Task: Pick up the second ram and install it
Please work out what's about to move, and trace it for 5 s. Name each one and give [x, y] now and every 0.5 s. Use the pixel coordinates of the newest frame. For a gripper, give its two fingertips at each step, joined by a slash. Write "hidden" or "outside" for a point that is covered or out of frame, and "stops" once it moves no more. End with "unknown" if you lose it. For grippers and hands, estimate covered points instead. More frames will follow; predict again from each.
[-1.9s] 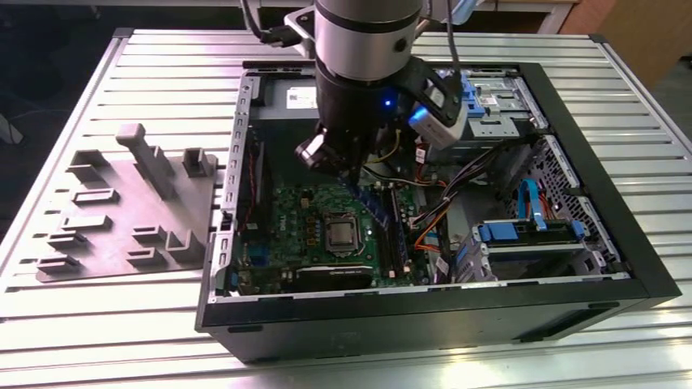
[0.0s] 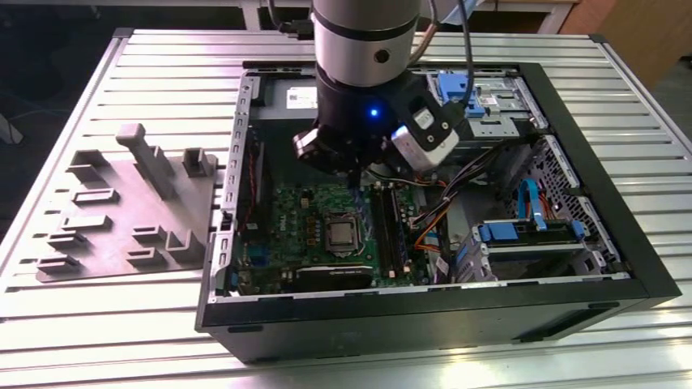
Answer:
RAM stick: [356, 196] [355, 196] [355, 196] [355, 196] [355, 197] [359, 197] [365, 198] [369, 198] stops
gripper: [350, 190]/[349, 190] [351, 191]/[350, 191] [351, 192]/[350, 192] [352, 193]/[350, 193] [352, 193]/[350, 193] [354, 193]/[353, 194] [360, 194]/[359, 194] [366, 195]/[365, 195] stops

